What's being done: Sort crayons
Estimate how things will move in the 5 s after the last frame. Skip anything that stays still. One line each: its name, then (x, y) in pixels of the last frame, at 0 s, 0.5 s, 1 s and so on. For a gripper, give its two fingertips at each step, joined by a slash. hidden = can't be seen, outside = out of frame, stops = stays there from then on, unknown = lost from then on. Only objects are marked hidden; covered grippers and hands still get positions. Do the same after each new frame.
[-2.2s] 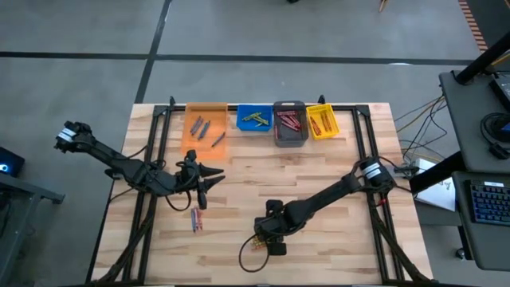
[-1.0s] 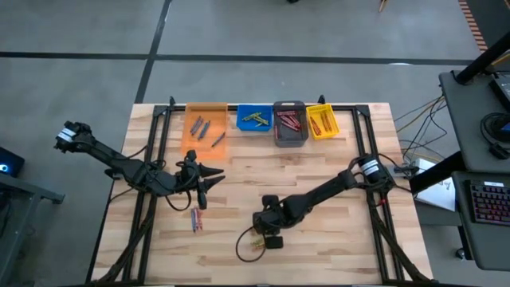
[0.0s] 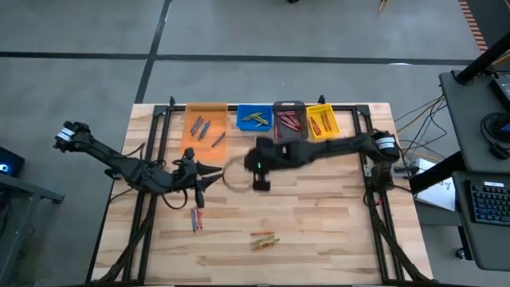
robot's left gripper: (222, 170)/(223, 174) (213, 156)/(215, 161) (207, 138)/(210, 142) (207, 136)/(210, 139) (192, 160)/(195, 162) (193, 188)/(195, 190) (196, 210)/(200, 212) (191, 216)/(198, 220) (187, 215)/(194, 218) stops
robot's right gripper: (252, 167)/(252, 167) (251, 113)/(251, 112) (258, 114)/(258, 114) (254, 112)/(254, 107) (257, 124)/(258, 122) (273, 191)/(273, 188) (284, 218)/(284, 216) (283, 217)/(283, 215) (283, 217)/(283, 215) (283, 218)/(283, 216) (278, 220)/(277, 217)

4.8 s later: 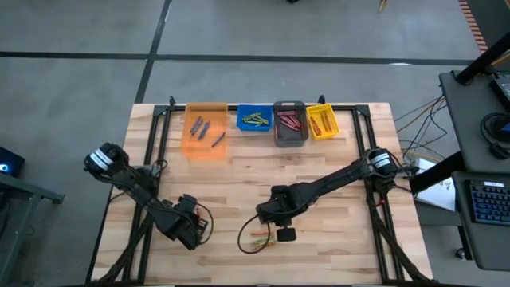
robot's left gripper: (185, 214)/(192, 217) (186, 215)/(192, 218) (190, 216)/(190, 216) (192, 204)/(192, 204) (201, 164)/(201, 164) (209, 125)/(209, 125) (208, 125)/(209, 126) (219, 130)/(222, 132) (233, 170)/(234, 174) (236, 180)/(237, 184) (236, 181)/(237, 185)
robot's right gripper: (278, 220)/(278, 217) (276, 221)/(275, 218) (273, 222)/(273, 219) (281, 221)/(280, 219) (289, 214)/(288, 211) (287, 204)/(286, 202) (283, 201)/(282, 198) (270, 205)/(270, 203) (259, 217)/(259, 215) (256, 230)/(255, 223) (260, 233)/(260, 227)

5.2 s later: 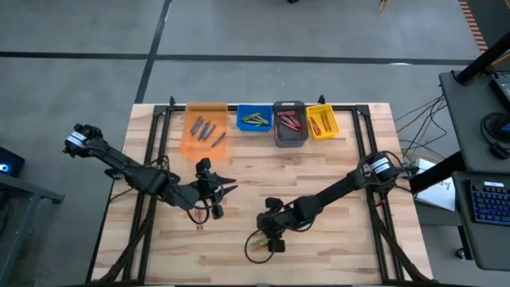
orange crayon: (262, 234) hidden hidden hidden hidden (320, 119) (322, 122) (322, 123) hidden hidden hidden
robot's left gripper: (236, 181)/(237, 185) (236, 181)/(238, 185) (236, 181)/(238, 185) (235, 176)/(236, 179) (226, 164)/(228, 167) (226, 155)/(228, 158) (223, 131)/(225, 134) (220, 136)/(223, 139) (214, 165)/(216, 167) (205, 193)/(207, 195) (194, 206)/(198, 208)
robot's right gripper: (262, 232)/(262, 226) (259, 236)/(259, 230) (260, 234)/(259, 230) (258, 222)/(258, 222) (276, 155)/(276, 155) (314, 111)/(314, 111) (316, 118)/(316, 117) (315, 115)/(317, 114) (302, 117)/(304, 116) (290, 142)/(291, 140) (290, 149)/(291, 147)

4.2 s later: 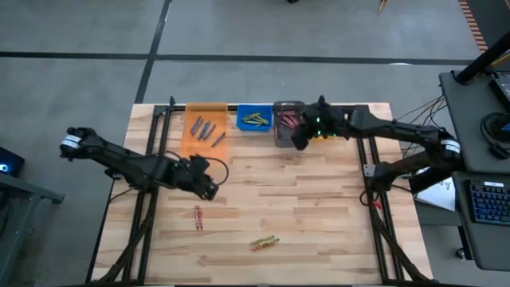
red crayon: (197, 218) hidden hidden hidden hidden hidden (215, 180) (240, 177) (249, 176) stops
red crayon: (200, 218) (200, 218) (200, 218) (200, 218) (203, 218) (208, 216) (212, 214) (216, 214) (220, 212) (224, 211) (227, 210)
robot's left gripper: (210, 176)/(212, 178) (198, 201)/(201, 202) (190, 211)/(196, 214) (190, 214)/(198, 218) (189, 213)/(196, 217) (188, 211)/(188, 212) (215, 182)/(215, 182) (242, 180)/(242, 180) (252, 176)/(252, 176) stops
robot's right gripper: (296, 127)/(298, 125) (288, 147)/(290, 145) (290, 149)/(292, 147) (287, 148)/(288, 146) (286, 148)/(287, 146) (285, 149)/(286, 147) (272, 160)/(272, 157) (274, 178)/(274, 174) (265, 180)/(264, 176) (253, 175)/(253, 170) (249, 175)/(249, 170)

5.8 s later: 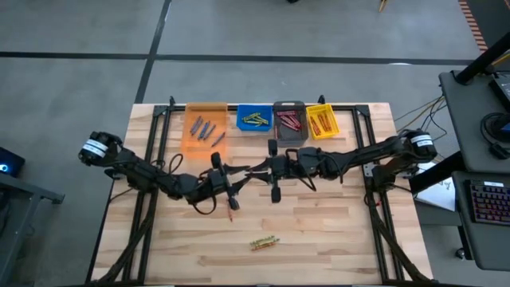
red crayon: (247, 172) hidden hidden (284, 128) stops
red crayon: (229, 210) (229, 210) (229, 210) (229, 210) (229, 210) (229, 210) (229, 210) (229, 209) (235, 198) (244, 179) (252, 174)
robot's left gripper: (250, 167)/(253, 174) (242, 152)/(248, 160) (239, 122)/(243, 127) (237, 131)/(240, 136) (233, 178)/(232, 183) (230, 199)/(226, 208) (229, 201)/(226, 209) (229, 203)/(228, 205) (232, 197)/(232, 197) (241, 178)/(241, 178) (253, 174)/(253, 174)
robot's right gripper: (246, 172)/(246, 172) (265, 127)/(265, 126) (285, 117)/(286, 116) (281, 118)/(286, 115) (280, 138)/(283, 134) (281, 168)/(283, 164) (285, 174)/(287, 170) (283, 176)/(285, 171) (276, 179)/(276, 174) (268, 179)/(268, 174) (266, 176)/(266, 168)

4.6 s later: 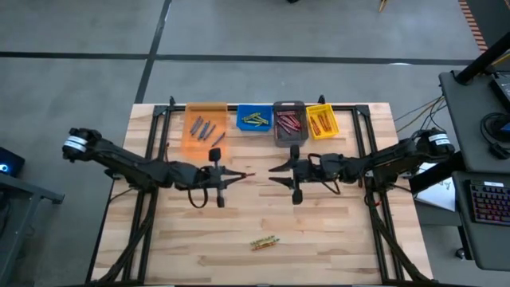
red crayon: (245, 175) (253, 174) (254, 172) (255, 165) (255, 157) (271, 142) (286, 128) stops
robot's left gripper: (245, 176)/(245, 176) (256, 174)/(256, 174) (256, 172)/(256, 172) (255, 171)/(256, 173) (252, 162)/(256, 171) (241, 150)/(248, 157) (242, 151)/(248, 158) (242, 152)/(248, 159) (255, 179)/(256, 188) (255, 207)/(254, 217) (263, 223)/(262, 237)
robot's right gripper: (268, 178)/(268, 172) (263, 176)/(263, 168) (254, 175)/(254, 167) (253, 171)/(253, 170) (252, 158)/(252, 157) (282, 120)/(282, 120) (289, 115)/(290, 114) (288, 118)/(292, 115) (282, 143)/(284, 140) (284, 199)/(285, 196) (286, 230)/(287, 227)

